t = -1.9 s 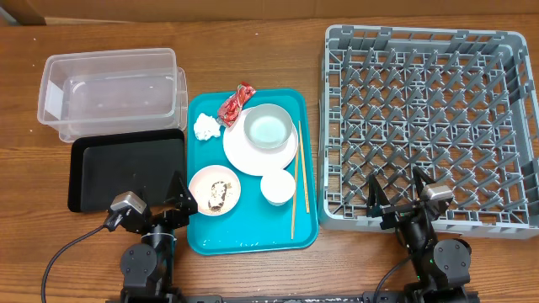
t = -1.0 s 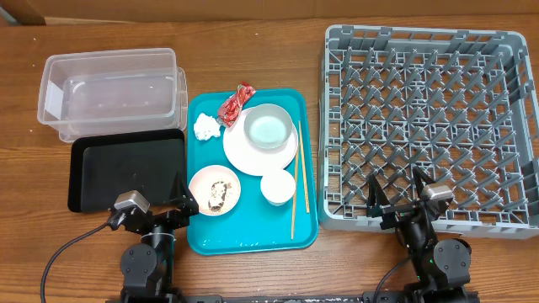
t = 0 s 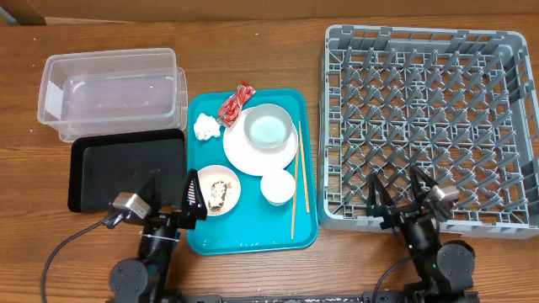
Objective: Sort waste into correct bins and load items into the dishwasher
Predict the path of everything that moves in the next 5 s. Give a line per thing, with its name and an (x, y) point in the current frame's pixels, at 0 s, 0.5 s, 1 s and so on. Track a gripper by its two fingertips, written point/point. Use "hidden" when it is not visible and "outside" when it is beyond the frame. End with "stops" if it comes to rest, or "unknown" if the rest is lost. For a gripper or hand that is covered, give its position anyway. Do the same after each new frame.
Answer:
white cup: (278, 187) (278, 187) (278, 187) (277, 186) (273, 179) (288, 150) (305, 127) (310, 127) (314, 135) (318, 145) (324, 145)
robot's left gripper: (157, 169)/(193, 170) (168, 129)/(211, 129) (216, 135)/(252, 135) (247, 180)/(276, 185) (264, 188)/(264, 188) (265, 133)/(265, 133) (292, 130)/(292, 130) (301, 131)/(301, 131) (303, 138)/(303, 138) (304, 145)/(305, 145) (302, 146)/(305, 148)
robot's right gripper: (372, 174)/(412, 166) (380, 178)/(423, 170) (366, 158)/(409, 161) (358, 153)/(398, 162) (358, 153)/(398, 162) (338, 141)/(365, 140) (299, 174)/(307, 150) (292, 163)/(305, 143) (295, 177)/(303, 140) (304, 164)/(312, 121) (294, 171)/(297, 141)

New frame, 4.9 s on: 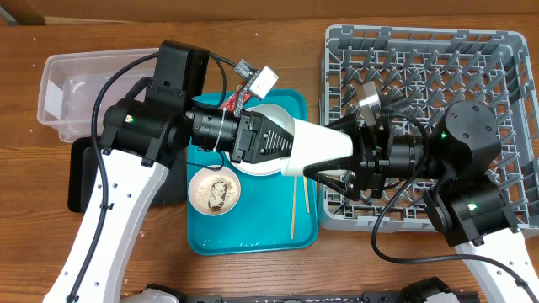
white cup: (318, 148) (348, 135) (384, 169) (375, 196) (370, 198) stops
robot's left gripper: (303, 147)/(303, 147) (286, 136)/(309, 143) (263, 127)/(298, 128) (259, 126)/(296, 127) (237, 131)/(279, 129) (223, 156)/(261, 153) (236, 153)/(264, 150) (235, 138)/(264, 133) (204, 121)/(240, 112) (128, 146)/(183, 128) (109, 176)/(167, 159)
robot's right gripper: (296, 170)/(299, 140) (318, 150)/(330, 131) (383, 180)/(412, 189) (364, 188)/(406, 201) (327, 158)/(370, 160) (315, 158)/(357, 160) (317, 162)/(359, 164) (316, 162)/(358, 164) (294, 133)/(330, 134) (274, 120)/(303, 123) (281, 126)/(300, 129)

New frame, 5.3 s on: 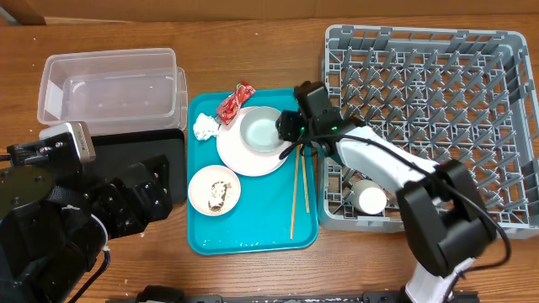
pale grey bowl: (262, 130) (263, 136) (284, 121) hidden hidden hidden (429, 101) (398, 101) (375, 105) (444, 92) (490, 96)
robot's right gripper: (284, 121)/(296, 122) (288, 134)/(292, 134) (307, 124)/(307, 124) (440, 105)/(440, 105) (498, 128)/(498, 128) (480, 118)/(480, 118) (446, 113)/(446, 113) (415, 111)/(415, 112) (393, 114)/(393, 114) (475, 110)/(475, 110) (505, 113)/(505, 113)

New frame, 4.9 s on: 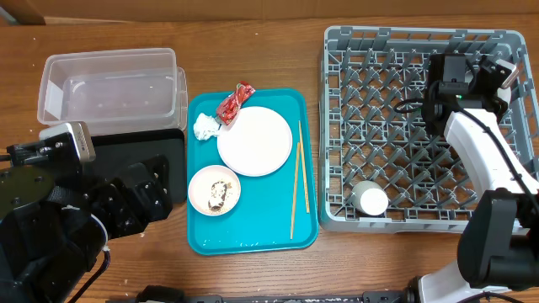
pale grey bowl: (494, 95) (473, 98) (434, 94) (468, 92) (486, 102) (465, 107) (434, 115) stops
robot's right gripper: (511, 112)/(511, 112) (488, 118)/(489, 118) (445, 104)/(445, 105) (497, 113)/(497, 113) (504, 123)/(504, 124) (467, 120)/(475, 122) (417, 112)/(446, 117) (292, 143)/(315, 142) (286, 166)/(304, 173) (282, 170)/(292, 175) (272, 168)/(287, 174)

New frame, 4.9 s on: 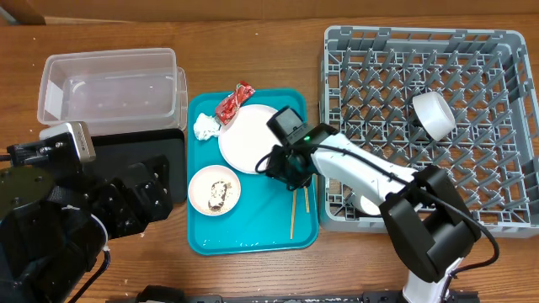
large pale pink plate: (255, 139) (255, 139) (257, 143) (260, 151) (287, 120) (352, 77) (420, 46) (419, 56) (407, 63) (397, 67) (395, 64)
robot's right gripper: (274, 171)/(289, 176) (267, 161)/(283, 167) (280, 158)/(292, 164) (299, 171)/(299, 171) (309, 123)/(309, 123) (428, 105)/(428, 105) (459, 81)/(460, 81) (454, 87)/(454, 87) (452, 92)/(453, 92) (399, 89)/(433, 95) (304, 162)/(322, 156)

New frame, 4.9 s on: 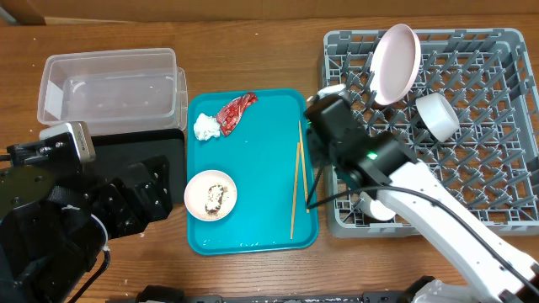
robot's right gripper: (314, 142)/(334, 137) (280, 205)/(299, 191) (283, 200)/(300, 186) (289, 193)/(306, 180) (291, 191)/(306, 180) (296, 187)/(296, 187) (285, 159)/(285, 159) (331, 121)/(331, 121) (349, 139)/(349, 139) (346, 140)/(346, 140) (300, 151)/(305, 148)

